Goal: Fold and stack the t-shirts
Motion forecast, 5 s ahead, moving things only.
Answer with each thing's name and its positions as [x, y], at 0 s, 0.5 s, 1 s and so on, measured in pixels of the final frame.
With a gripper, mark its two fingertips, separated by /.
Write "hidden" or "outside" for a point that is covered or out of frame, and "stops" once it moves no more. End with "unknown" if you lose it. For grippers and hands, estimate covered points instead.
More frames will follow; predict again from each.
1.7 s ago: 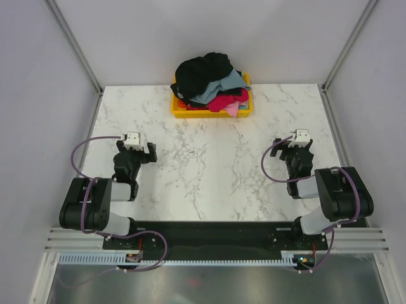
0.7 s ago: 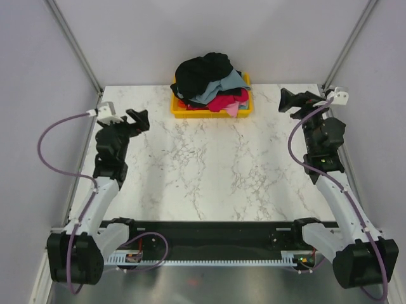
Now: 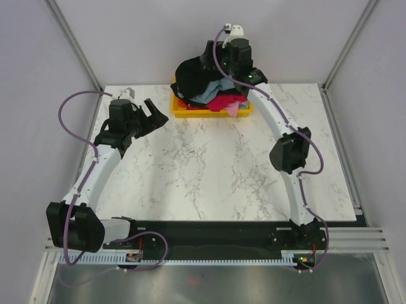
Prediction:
black t-shirt with blue star: [202, 73] [201, 72] [199, 67] [191, 128] [194, 155] [198, 162] [198, 162] [199, 161] [199, 162] stops
yellow bin of clothes: [212, 96] [212, 96] [212, 96] [212, 96] [212, 96] [212, 96] [216, 96] [247, 96] [279, 96] [295, 97] [295, 97]
robot's left gripper: [150, 127]/[166, 118] [158, 161]/[175, 155] [153, 163]/[170, 158] [147, 165]/[165, 160] [146, 164]/[165, 158] [156, 174]/[174, 168] [162, 176]/[178, 169] [163, 172]/[179, 165] [165, 172]/[181, 166] [168, 180]/[183, 174] [162, 179]/[177, 171]
robot's right gripper: [201, 59]/[220, 58] [207, 72]/[214, 71] [204, 50]/[204, 50] [232, 82]/[252, 84] [249, 134]/[270, 136] [245, 104]/[257, 108] [249, 105]/[249, 105] [282, 103]/[284, 104] [328, 105]/[340, 112] [343, 78]/[358, 91] [294, 115]/[305, 122]

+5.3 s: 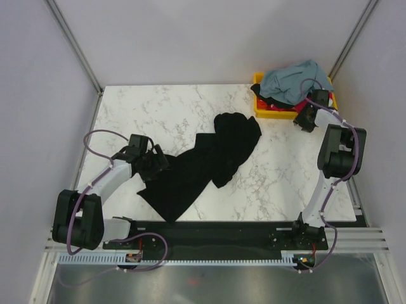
black t-shirt with blue star: [199, 165] [199, 165] [199, 165] [199, 165] [200, 164] [202, 163] [202, 165] [202, 164] [203, 163] [203, 163] [198, 149]
robot's left gripper: [157, 177]/[171, 167] [155, 180]/[170, 171] [152, 182]/[167, 172] [152, 182]/[166, 172] [151, 184]/[165, 174] [147, 184]/[157, 177] [146, 187]/[160, 177] [142, 194]/[155, 182] [145, 199]/[155, 188] [154, 191]/[155, 191] [147, 141]/[147, 141]
robot's right gripper: [296, 125]/[302, 130] [307, 121]/[318, 128] [234, 122]/[254, 122] [193, 141]/[207, 135] [203, 141]/[203, 141] [225, 87]/[225, 87] [256, 115]/[256, 115] [255, 106]/[255, 106] [256, 107]/[256, 107] [255, 108]/[255, 108] [256, 104]/[256, 104]

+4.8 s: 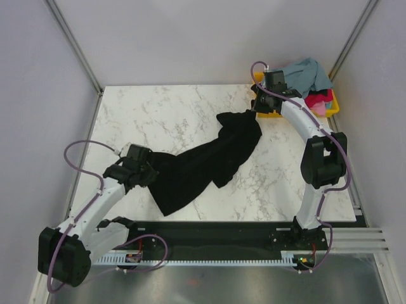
black t-shirt with blue star: [203, 163] [189, 121] [235, 170] [219, 166] [211, 163] stops
robot's left gripper: [155, 176]/[155, 176] [58, 105]/[58, 105] [61, 90]/[61, 90] [120, 104]/[120, 104] [117, 115]/[136, 108] [139, 170]/[158, 165] [153, 181]/[170, 175] [153, 182]/[170, 175] [154, 182]/[167, 176] stops
robot's right gripper: [254, 110]/[254, 110] [324, 76]/[324, 76] [370, 32]/[370, 32] [240, 83]/[241, 83] [236, 84]/[255, 86] [220, 92]/[234, 92] [226, 105]/[236, 105] [224, 105]/[232, 107] [227, 107]/[227, 107] [228, 103]/[229, 104] [225, 102]/[230, 103]

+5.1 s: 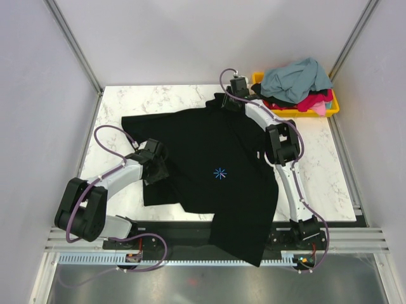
robot's left gripper: [155, 182]/[165, 177] [155, 181]/[166, 177] [156, 181]/[166, 177] [157, 181]/[167, 177] [157, 181]/[167, 177] [158, 181]/[168, 177] [158, 181]/[168, 177] [159, 181]/[169, 177] [155, 186]/[170, 181] [155, 203]/[169, 197] [153, 204]/[166, 199]
robot's right gripper: [223, 106]/[228, 107] [223, 99]/[225, 99] [223, 106]/[229, 107] [221, 105]/[227, 106] [222, 105]/[225, 106] [225, 105]/[225, 105] [230, 95]/[230, 95] [236, 71]/[242, 74] [244, 63]/[259, 71] [234, 107]/[251, 111] [240, 127]/[256, 131]

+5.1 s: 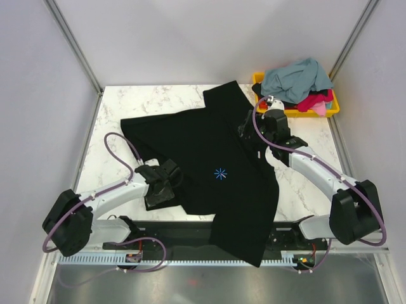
black t-shirt with blue star: [211, 163] [211, 163] [209, 165] [207, 166] [206, 167] [201, 166] [194, 167] [192, 164] [190, 159] [190, 149] [190, 149]
robot's left gripper: [155, 202]/[167, 197] [159, 199]/[159, 199] [127, 184]/[128, 182] [115, 195]/[124, 176] [141, 181]/[154, 171] [119, 183]/[130, 169] [126, 160]/[141, 145] [135, 140]/[150, 129] [139, 117]/[151, 105] [140, 112]/[151, 99] [98, 143]/[112, 125]
robot's right gripper: [239, 129]/[255, 132] [237, 134]/[252, 136] [229, 145]/[243, 146] [223, 151]/[237, 151] [221, 152]/[235, 152] [221, 153]/[235, 153] [219, 146]/[234, 145] [221, 113]/[234, 115] [222, 94]/[234, 99] [227, 76]/[237, 82] [237, 58]/[250, 64]

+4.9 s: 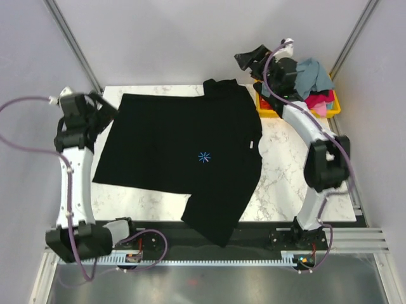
black t-shirt with blue star: [190, 149] [190, 149] [190, 149] [190, 149] [190, 149] [190, 149] [190, 149] [190, 147] [187, 136] [188, 131] [189, 128]
robot's left gripper: [101, 127]/[117, 110] [98, 191]/[105, 172] [98, 195]/[101, 178] [95, 185]/[96, 173] [102, 174]/[102, 174] [109, 169]/[109, 169] [109, 168]/[109, 168] [110, 167]/[110, 167] [115, 163]/[115, 163] [107, 157]/[107, 157] [99, 141]/[99, 141]
robot's right gripper: [235, 57]/[248, 64] [232, 117]/[246, 121] [229, 127]/[243, 129] [228, 146]/[242, 148] [230, 170]/[248, 171] [221, 248]/[239, 240] [215, 244]/[228, 239] [221, 237]/[221, 237] [235, 153]/[235, 153] [238, 123]/[238, 123] [239, 116]/[239, 116]

